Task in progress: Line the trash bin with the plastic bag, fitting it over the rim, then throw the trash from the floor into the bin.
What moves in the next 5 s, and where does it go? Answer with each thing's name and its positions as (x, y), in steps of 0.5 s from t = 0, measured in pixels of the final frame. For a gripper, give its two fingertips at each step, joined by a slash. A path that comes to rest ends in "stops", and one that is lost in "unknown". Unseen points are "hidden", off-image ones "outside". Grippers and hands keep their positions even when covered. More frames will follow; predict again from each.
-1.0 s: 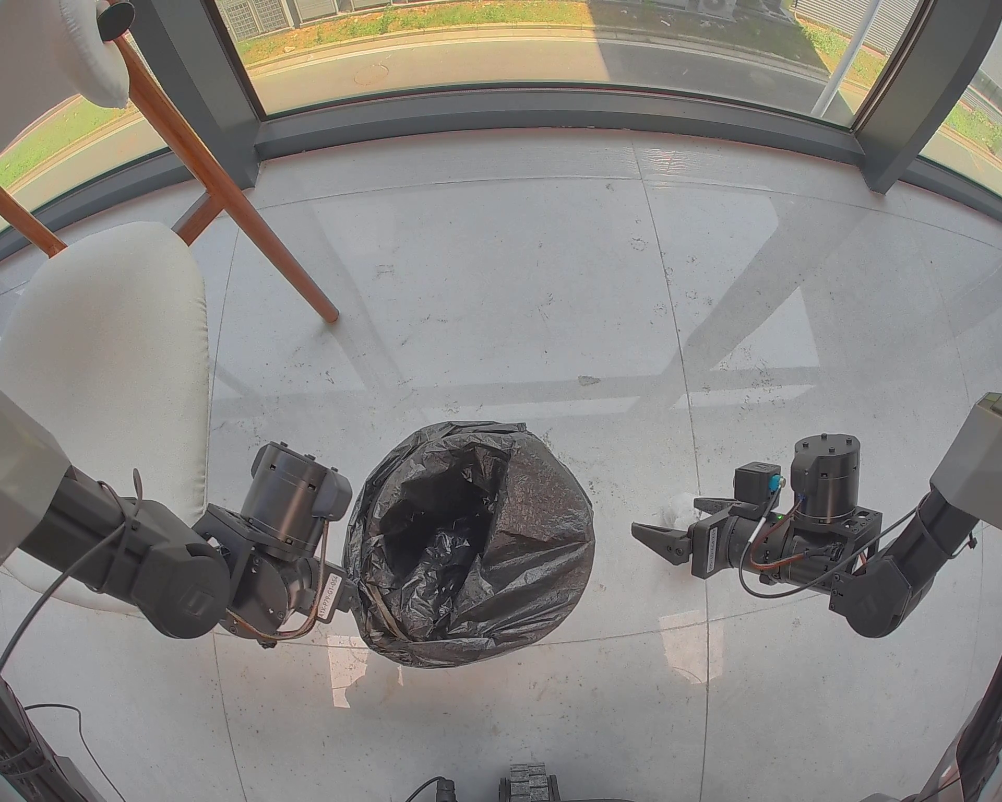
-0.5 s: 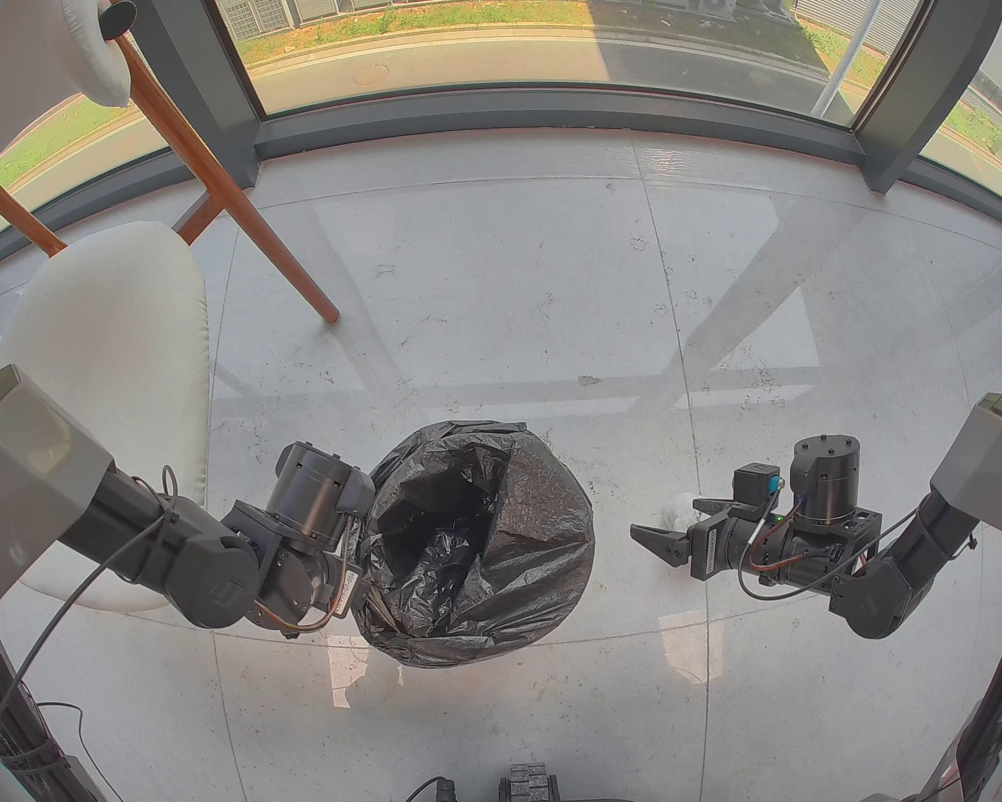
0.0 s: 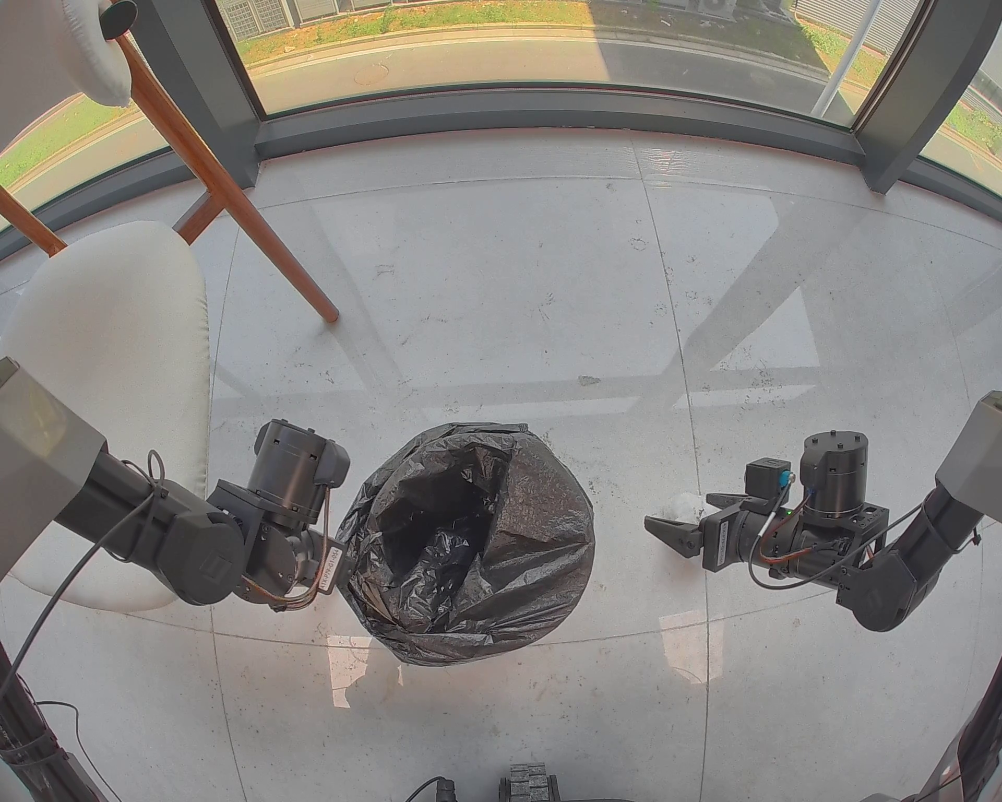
crumpled white trash: (690, 526) (690, 526) (690, 526) (690, 526) (690, 520) (687, 496) (577, 490) (474, 488) (467, 524) stops
robot's left gripper: (255, 521)/(334, 557) (324, 495)/(420, 543) (271, 385)/(388, 420) (163, 351)/(278, 362) (130, 336)/(241, 347) (119, 330)/(227, 340) (105, 303)/(210, 304) (94, 251)/(196, 233) (28, 271)/(123, 217) outside/(56, 231) outside
robot's right gripper: (649, 525)/(707, 504) (703, 518)/(758, 507) (687, 542)/(742, 529) (671, 548)/(724, 536) (692, 538)/(695, 537) (714, 494)/(718, 493) (587, 512)/(592, 508) (486, 508)/(504, 494) (495, 494)/(577, 442) (683, 397)/(749, 392) (734, 384)/(796, 386)

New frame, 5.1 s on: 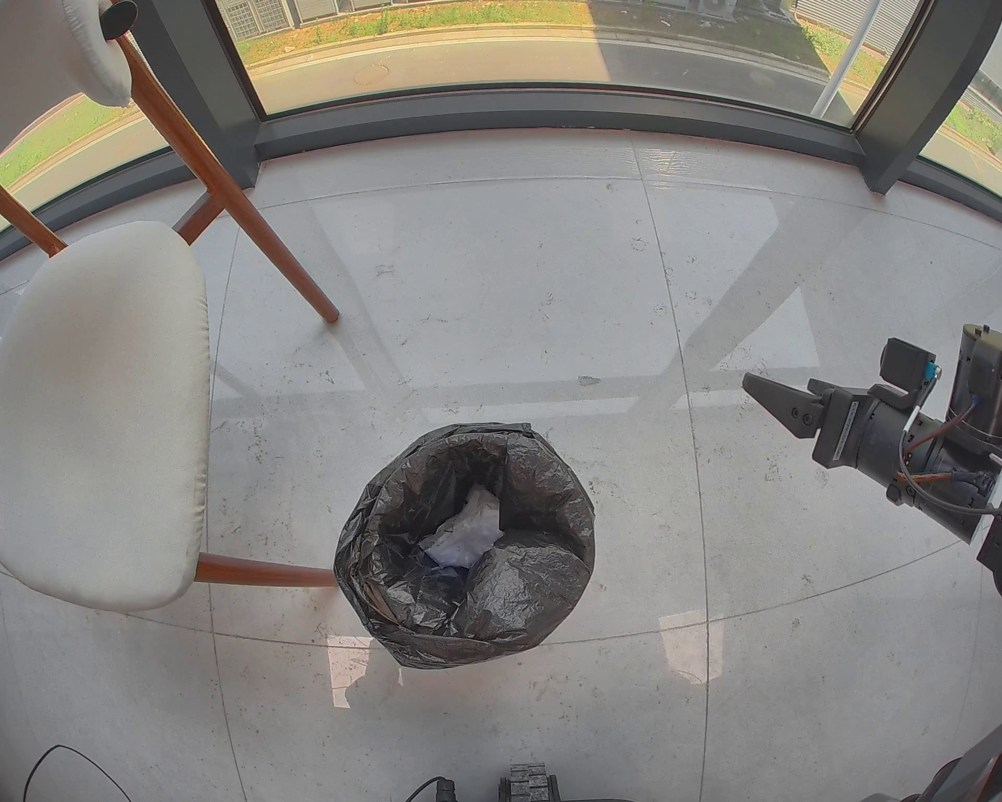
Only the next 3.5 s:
robot's left gripper: outside outside (37, 659)/(103, 708) (47, 660)/(124, 720) (57, 669)/(134, 726) (59, 671)/(136, 727) (59, 675)/(132, 723) (54, 674)/(123, 714)
robot's right gripper: (748, 385)/(809, 390) (837, 429)/(891, 438) (946, 448)/(988, 461) (932, 644)/(985, 617) (940, 673)/(994, 636) stops

